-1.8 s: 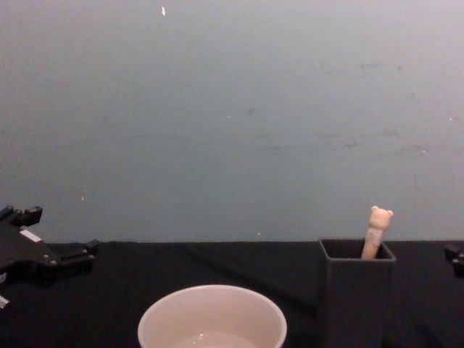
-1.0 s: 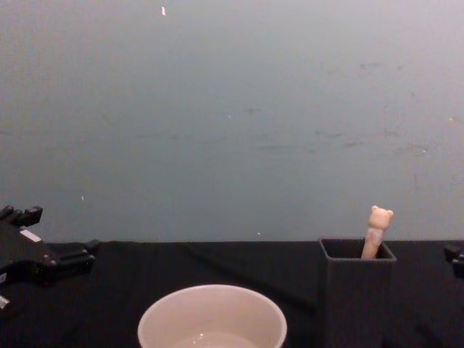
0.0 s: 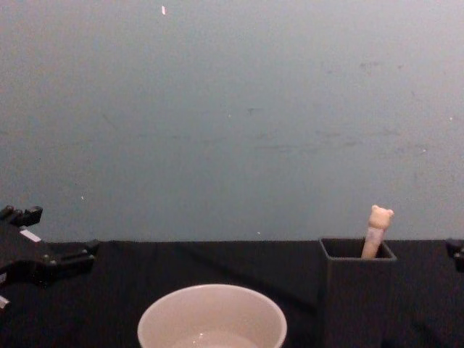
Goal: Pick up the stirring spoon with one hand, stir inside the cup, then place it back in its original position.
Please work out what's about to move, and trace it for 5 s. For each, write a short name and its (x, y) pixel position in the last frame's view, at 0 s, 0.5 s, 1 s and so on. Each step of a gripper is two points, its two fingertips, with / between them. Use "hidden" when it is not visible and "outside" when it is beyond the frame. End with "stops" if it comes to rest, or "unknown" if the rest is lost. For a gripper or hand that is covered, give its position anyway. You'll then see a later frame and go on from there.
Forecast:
spoon with bear-shaped handle: (363, 273) (363, 273) (363, 273) (363, 273) (363, 273) (363, 273) (363, 273) (363, 273) (365, 273) (366, 274) (367, 254)
robot's right gripper: (455, 247)/outside (449, 232)/outside (402, 239)/(447, 209) (369, 223)/(412, 204) (360, 221)/(401, 209) (354, 228)/(394, 217) (354, 229)/(394, 219) (358, 228)/(389, 220) (369, 225)/(381, 222) (371, 225)/(380, 222) (371, 212)/(380, 209)

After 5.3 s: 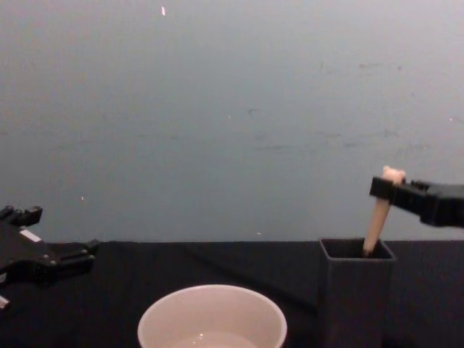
spoon with bear-shaped handle: (369, 239) (371, 183) (355, 146) (288, 189) (248, 255) (225, 295) (210, 304) (223, 296) (235, 289) (222, 277) (207, 255)
robot's right gripper: (379, 187)/(387, 185) (388, 126)/(397, 126) (378, 85)/(387, 87) (301, 126)/(310, 125) (250, 191)/(259, 186) (217, 237)/(226, 229) (192, 244)/(202, 236) (219, 210)/(230, 204) (230, 217)/(240, 210) (187, 222)/(198, 215) (183, 198)/(194, 192)

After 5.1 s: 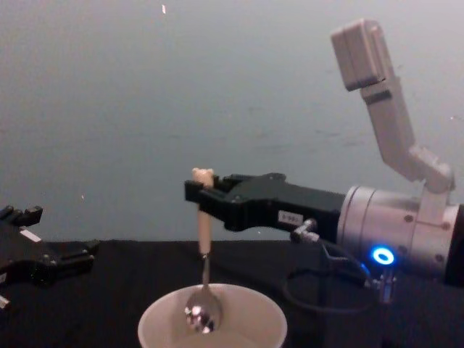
spoon with bear-shaped handle: (204, 251) (207, 273) (210, 296) (194, 277) (224, 264) (218, 283) (203, 310) (213, 277) (235, 275) (261, 232) (295, 178)
robot's right gripper: (192, 190)/(203, 185) (230, 196)/(240, 190) (209, 227)/(219, 220) (179, 211)/(190, 205) (214, 196)/(224, 191) (227, 221)/(237, 215) (190, 243)/(201, 236) (198, 209)/(209, 204) (229, 211)/(239, 206) (234, 185)/(245, 182) (305, 109)/(315, 111)

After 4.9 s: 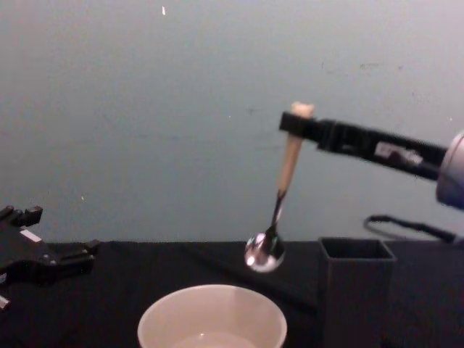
spoon with bear-shaped handle: (282, 188) (349, 139) (378, 160) (373, 192) (366, 227) (365, 250) (364, 256) (364, 262) (366, 267) (369, 271) (368, 271)
robot's right gripper: (287, 125)/(298, 126) (363, 75)/(372, 79) (400, 87)/(409, 90) (380, 128)/(390, 129) (368, 171)/(378, 171) (367, 198)/(377, 198) (367, 210)/(377, 210) (367, 211)/(377, 211) (366, 210)/(377, 210) (354, 209)/(385, 209) (348, 209)/(393, 210)

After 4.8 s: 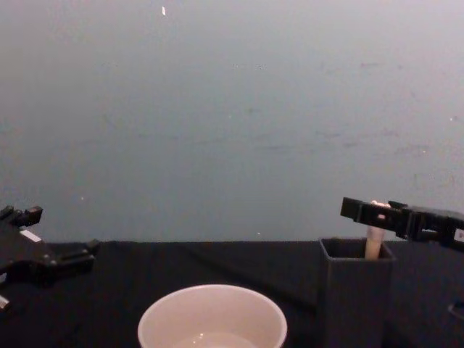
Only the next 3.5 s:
robot's right gripper: (349, 209)/(391, 210) (354, 185)/(401, 186) (408, 158)/outside (430, 258)/outside stops

